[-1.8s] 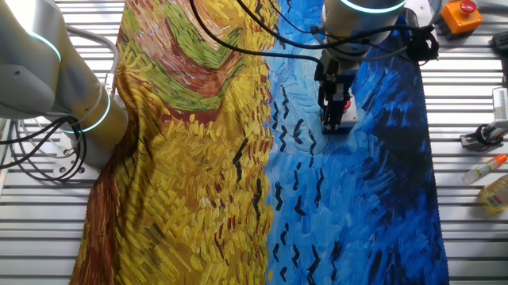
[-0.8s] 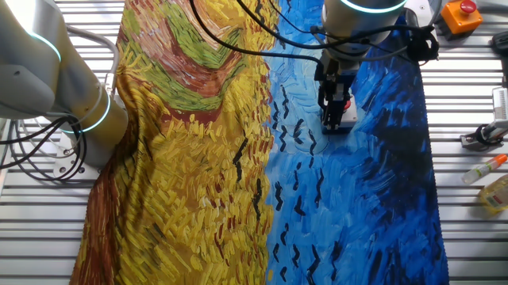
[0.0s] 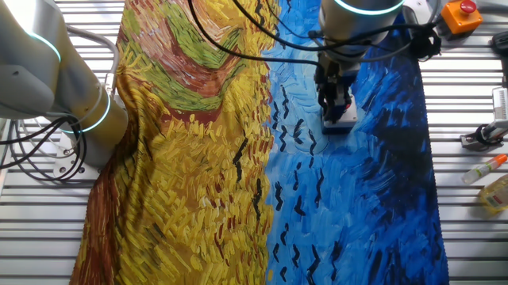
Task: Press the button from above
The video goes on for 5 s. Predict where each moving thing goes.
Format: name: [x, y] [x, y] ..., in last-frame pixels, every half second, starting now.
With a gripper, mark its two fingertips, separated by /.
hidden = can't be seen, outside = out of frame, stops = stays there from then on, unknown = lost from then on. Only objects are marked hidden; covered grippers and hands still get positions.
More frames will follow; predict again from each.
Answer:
gripper: [320, 93]/[327, 117] [322, 103]/[324, 108] [323, 106]/[323, 106] [323, 106]/[323, 106] [325, 103]/[325, 103] [336, 97]/[336, 97] [348, 90]/[348, 90] [354, 84]/[354, 84] stops

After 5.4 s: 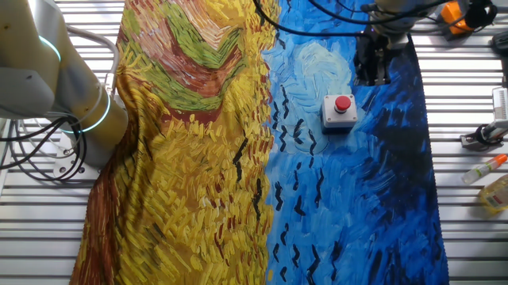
gripper: [357, 84]/[357, 84] [358, 84]/[358, 84] [358, 84]/[358, 84] [359, 84]/[359, 84] [357, 84]/[357, 84] [357, 84]/[357, 84] [358, 84]/[358, 84] [358, 84]/[358, 84] [357, 84]/[357, 84] [357, 88]/[357, 88] [355, 95]/[355, 95]

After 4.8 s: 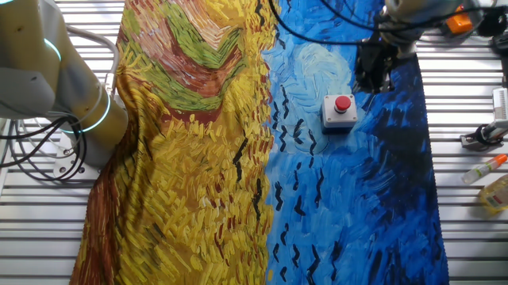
gripper: [356, 91]/[356, 91] [354, 98]/[354, 98] [349, 98]/[349, 98] [349, 99]/[349, 99] [346, 100]/[346, 100] [345, 102]/[345, 102] [345, 102]/[345, 102] [346, 101]/[346, 101] [345, 99]/[345, 99] [343, 96]/[343, 96] [342, 92]/[342, 92]

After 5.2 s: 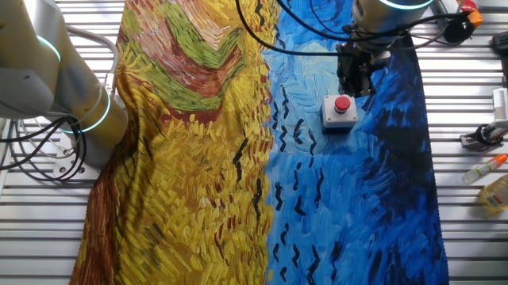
gripper: [342, 93]/[342, 93] [343, 92]/[343, 93] [341, 90]/[344, 97] [337, 81]/[349, 103] [336, 77]/[351, 106] [336, 77]/[351, 106] [336, 77]/[351, 105] [336, 77]/[351, 105] [336, 77]/[351, 105] [336, 80]/[351, 108] [336, 89]/[352, 117]

